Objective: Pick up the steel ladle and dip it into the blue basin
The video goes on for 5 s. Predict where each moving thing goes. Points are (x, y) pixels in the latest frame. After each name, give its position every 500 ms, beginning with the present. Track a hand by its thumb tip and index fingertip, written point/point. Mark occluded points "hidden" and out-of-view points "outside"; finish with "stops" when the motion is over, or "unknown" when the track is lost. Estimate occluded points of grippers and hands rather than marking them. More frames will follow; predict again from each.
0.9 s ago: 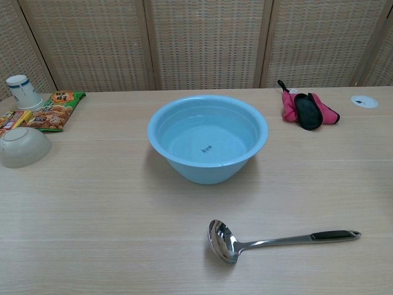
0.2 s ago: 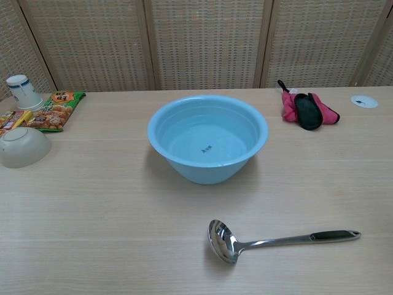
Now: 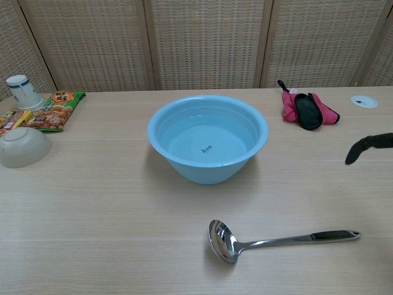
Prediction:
steel ladle with black handle: (275, 242) (275, 242) (275, 242) (275, 242) (278, 246) (278, 246) (279, 216) (259, 147) (243, 102) (236, 109) (239, 114)
five-fingered robot hand: (392, 194)/(348, 163) (324, 235)/(305, 214) (324, 240)/(311, 226) (324, 242)/(314, 230) (325, 244)/(318, 233) (332, 238)/(324, 227) (339, 212)/(331, 201) (324, 142)/(316, 133) (297, 93)/(291, 85) (279, 93)/(272, 87) (273, 95)/(265, 89)

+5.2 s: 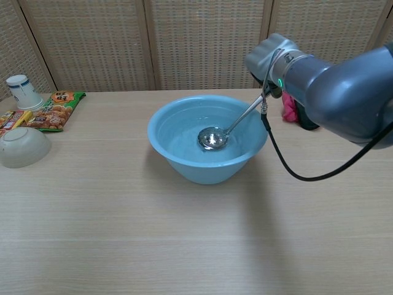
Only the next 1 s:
steel ladle with black handle: (243, 116) (239, 131) (243, 126)
five-fingered robot hand: (274, 96)/(266, 90) (278, 114)/(269, 109) (282, 113)/(275, 107)

